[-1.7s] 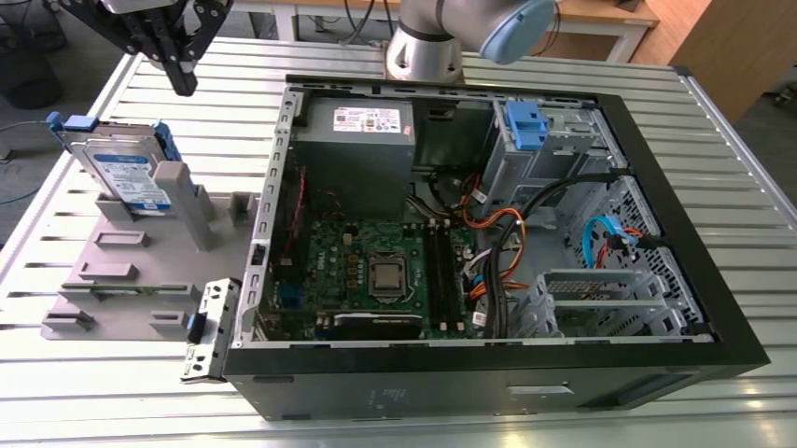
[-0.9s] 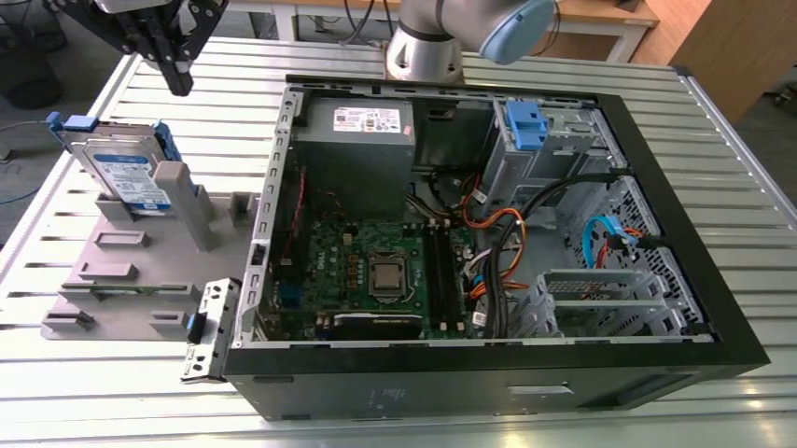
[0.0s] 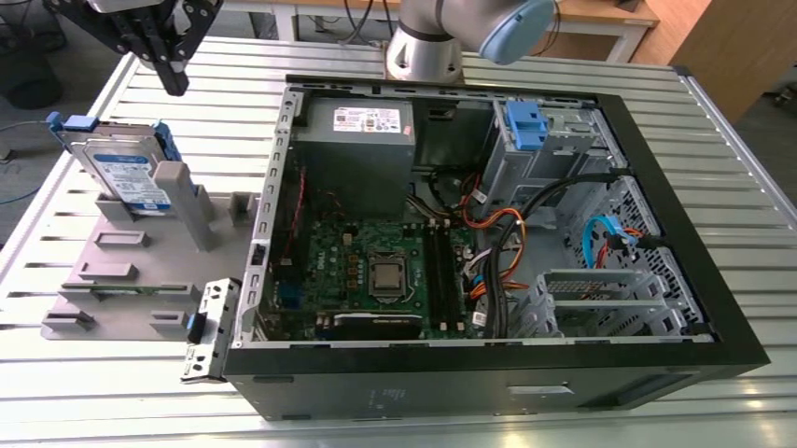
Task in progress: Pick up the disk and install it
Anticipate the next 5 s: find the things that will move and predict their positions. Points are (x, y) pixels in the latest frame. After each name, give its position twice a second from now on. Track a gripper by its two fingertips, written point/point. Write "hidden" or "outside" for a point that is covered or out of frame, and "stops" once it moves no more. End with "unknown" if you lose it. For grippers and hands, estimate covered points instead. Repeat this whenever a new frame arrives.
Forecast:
gripper: (187, 93)/(186, 93) (183, 93)/(182, 93) (180, 93)/(179, 93) (178, 93)/(177, 93) (177, 94)/(176, 94) (173, 95)/(173, 95) (172, 96)/(171, 96) (171, 96)/(170, 96) (169, 96)/(168, 96) (166, 96)/(165, 96) (162, 97)/(161, 97)

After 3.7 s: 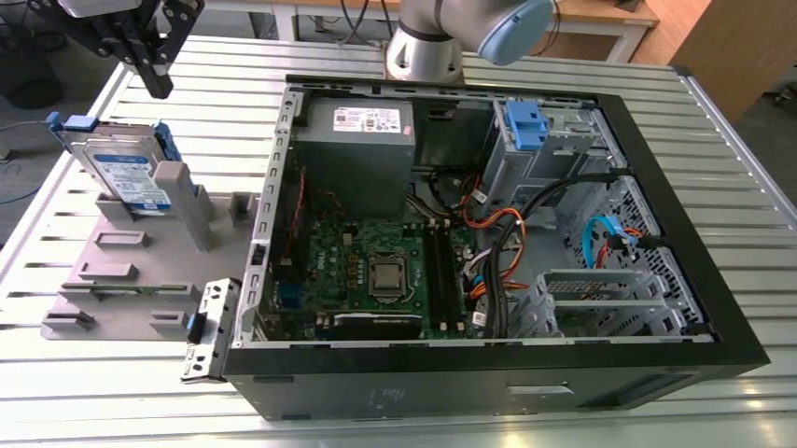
gripper: (170, 96)/(170, 96) (168, 96)/(167, 96) (164, 97)/(164, 97) (161, 97)/(161, 97) (160, 97)/(159, 97) (159, 97)/(158, 97) (157, 98)/(156, 98) (150, 100)/(150, 100) (143, 103)/(142, 103) (136, 106)/(136, 106) (129, 108)/(128, 108)

